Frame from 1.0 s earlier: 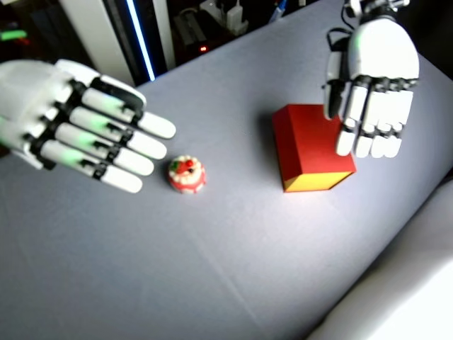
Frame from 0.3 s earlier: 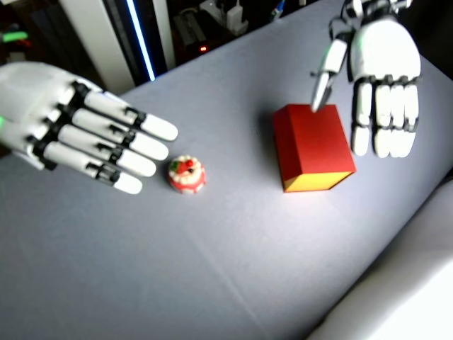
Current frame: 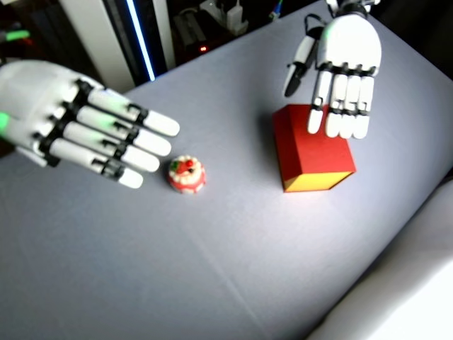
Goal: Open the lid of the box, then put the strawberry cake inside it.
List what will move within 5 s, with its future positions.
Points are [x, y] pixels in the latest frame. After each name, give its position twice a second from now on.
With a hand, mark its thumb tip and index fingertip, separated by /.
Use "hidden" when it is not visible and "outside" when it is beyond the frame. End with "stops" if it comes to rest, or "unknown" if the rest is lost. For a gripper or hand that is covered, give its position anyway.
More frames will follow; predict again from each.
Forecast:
red and yellow lidded box: [313, 147] [313, 147] [313, 147] [315, 148] [317, 149] [319, 149] [323, 147] [341, 140] [353, 142] [352, 145] [334, 153]
left robot hand: [132, 109]/[178, 130] [142, 115]/[181, 132] [147, 118]/[182, 136] [147, 119]/[181, 137] [147, 120]/[181, 139] [147, 121]/[180, 141] [147, 122]/[179, 142] [147, 122]/[179, 144] [147, 122]/[179, 143] [151, 120]/[186, 141] [157, 119]/[198, 138]
right robot hand: [287, 96]/[312, 132] [273, 101]/[288, 136] [279, 113]/[292, 149] [281, 114]/[296, 149] [284, 115]/[301, 149] [299, 105]/[320, 134] [316, 92]/[359, 123] [361, 79]/[428, 117] [371, 90]/[436, 119] [363, 87]/[435, 103] [351, 68]/[418, 74]

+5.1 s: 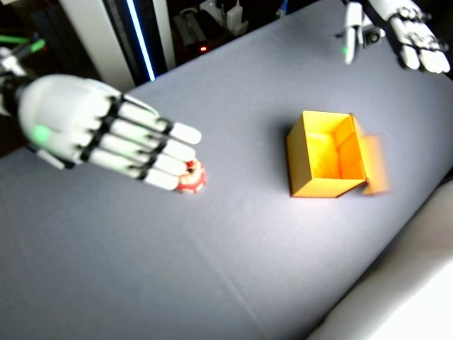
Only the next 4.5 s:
red and yellow lidded box: [331, 154] [326, 154] [326, 154] [326, 154] [326, 154] [326, 154] [326, 154] [325, 155] [322, 156] [320, 157]
strawberry cake: [187, 174] [187, 174] hidden hidden hidden [253, 153] [295, 153] [316, 149] stops
left robot hand: [159, 119]/[200, 137] [170, 146]/[224, 149] [168, 162]/[219, 171] [178, 160]/[207, 168] [212, 146]/[239, 154] [262, 137]/[289, 144] [303, 137]/[331, 140] [324, 135]/[355, 132] [325, 140]/[374, 122] [326, 144]/[389, 113]
right robot hand: [348, 64]/[414, 69] [309, 55]/[343, 66] [297, 47]/[328, 64] [297, 47]/[329, 65] [298, 50]/[328, 71] [300, 55]/[328, 79] [300, 61]/[325, 86] [299, 65]/[321, 93] stops

